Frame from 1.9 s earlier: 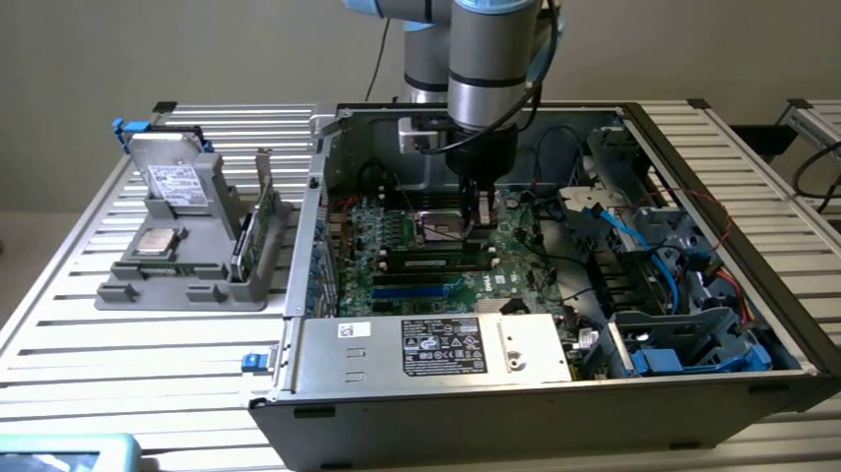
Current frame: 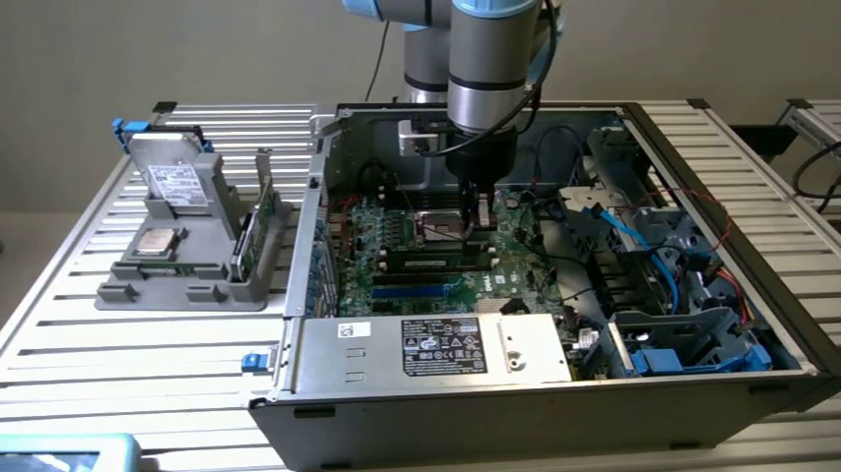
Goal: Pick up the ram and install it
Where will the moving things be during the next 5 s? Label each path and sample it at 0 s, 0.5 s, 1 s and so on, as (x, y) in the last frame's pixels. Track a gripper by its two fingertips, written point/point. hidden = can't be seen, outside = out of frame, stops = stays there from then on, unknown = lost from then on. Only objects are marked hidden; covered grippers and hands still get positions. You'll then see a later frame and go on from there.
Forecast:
metal CPU socket lever: (439, 231) (439, 231) (439, 231) (438, 233) (438, 237) (438, 243) stops
gripper: (470, 254)/(470, 254) (470, 254)/(470, 254) (470, 254)/(470, 254) (462, 251)/(462, 251) (445, 251)/(445, 252) (430, 253)/(430, 253) stops

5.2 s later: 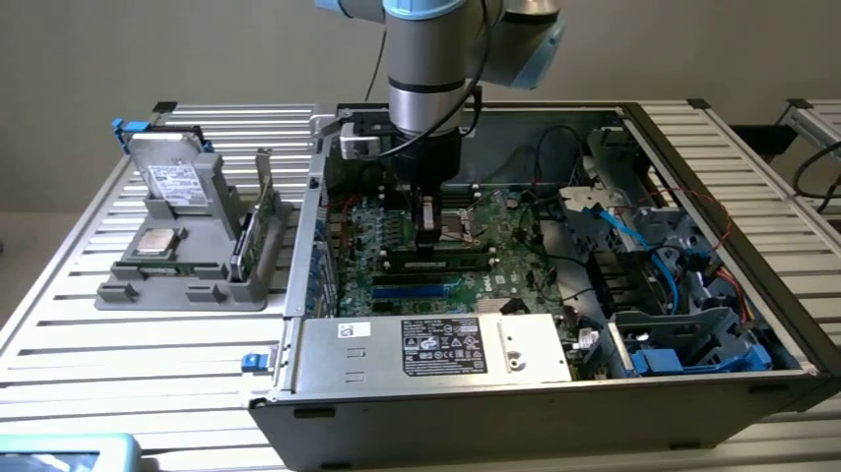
gripper: (424, 256)/(424, 257) (425, 255)/(425, 256) (429, 250)/(429, 250) (438, 247)/(438, 247) stops

